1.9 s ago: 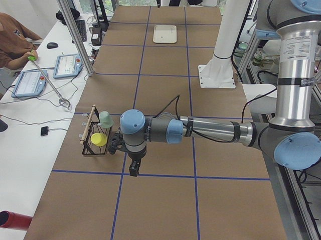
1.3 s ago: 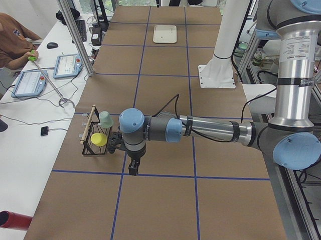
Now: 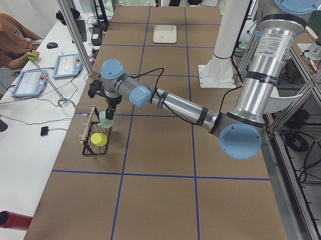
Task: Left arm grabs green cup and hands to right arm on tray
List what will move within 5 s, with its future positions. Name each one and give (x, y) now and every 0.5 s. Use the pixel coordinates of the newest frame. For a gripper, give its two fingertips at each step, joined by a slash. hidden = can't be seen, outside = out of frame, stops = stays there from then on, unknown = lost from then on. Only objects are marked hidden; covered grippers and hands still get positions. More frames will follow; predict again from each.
pale green cup: (106, 119) (106, 119) (106, 119) (106, 119) (105, 118) (104, 114) (103, 110) (107, 98) (114, 81) (118, 69) hidden
robot's left gripper: (112, 119)/(117, 105) (105, 116)/(108, 103) (106, 117)/(108, 105) (106, 119)/(107, 108) (105, 124)/(106, 113) (104, 121)/(105, 114) (102, 114)/(104, 107) (101, 102)/(104, 94) (109, 86)/(109, 78) (125, 66)/(122, 56) (146, 46)/(140, 37)
robot's right gripper: (157, 6)/(156, 2) (157, 6)/(156, 2) (156, 6)/(156, 2) (156, 6)/(156, 2) (156, 6)/(156, 2) (156, 6)/(156, 2) (154, 6)/(152, 2) (144, 7)/(143, 2) (138, 14)/(138, 12) (141, 23)/(142, 25) (148, 28)/(149, 35)

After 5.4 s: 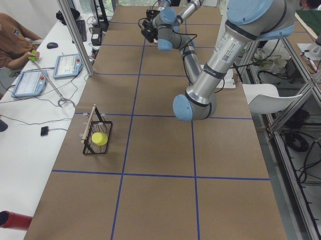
robot's left gripper: (153, 34)/(146, 27) (156, 29)/(148, 23) (157, 27)/(149, 22) (160, 27)/(152, 22) (161, 27)/(153, 22) (161, 27)/(153, 22) (161, 27)/(153, 21) (161, 27)/(153, 21) (161, 27)/(153, 22) stops
robot's right gripper: (152, 26)/(154, 36) (154, 22)/(155, 33) (155, 23)/(156, 35) (154, 23)/(155, 35) (154, 24)/(155, 34) (154, 27)/(154, 32) (154, 26)/(154, 32) (154, 26)/(155, 32) (154, 27)/(155, 31) stops

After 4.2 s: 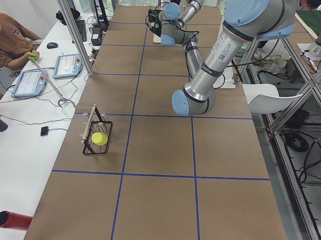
pale green cup: hidden hidden (151, 23) (144, 24) (140, 24) (137, 24) (134, 24) (142, 23) (152, 22) (159, 22) (162, 26)
robot's left gripper: (161, 28)/(153, 22) (162, 29)/(152, 21) (162, 30)/(152, 21) (162, 29)/(152, 20) (160, 34)/(152, 23) (149, 50)/(144, 37) (133, 67)/(132, 56) (124, 76)/(126, 67) (119, 82)/(121, 71) (118, 86)/(121, 76) (118, 88)/(120, 78)
robot's right gripper: (154, 27)/(154, 31) (154, 29)/(154, 29) (152, 29)/(152, 29) (142, 28)/(142, 28) (132, 27)/(132, 27) (128, 22)/(128, 22) (131, 19)/(131, 19) (144, 18)/(144, 18) (153, 14)/(153, 14) (157, 17)/(157, 17) (160, 21)/(160, 21)

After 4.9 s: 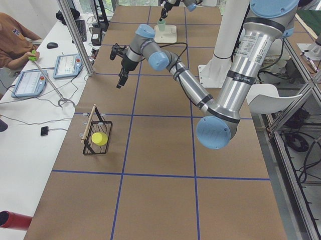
robot's left gripper: (118, 88)/(120, 78) (118, 91)/(120, 80) (118, 92)/(120, 82) (112, 97)/(115, 86) (104, 128)/(112, 116) (119, 164)/(128, 149) (132, 179)/(139, 162) (138, 182)/(143, 164) (142, 178)/(146, 160) stops
robot's right gripper: (160, 21)/(160, 20) (161, 22)/(161, 21) (163, 22)/(161, 18) (160, 12)/(158, 10) (157, 6)/(155, 3) (158, 4)/(158, 0) stops

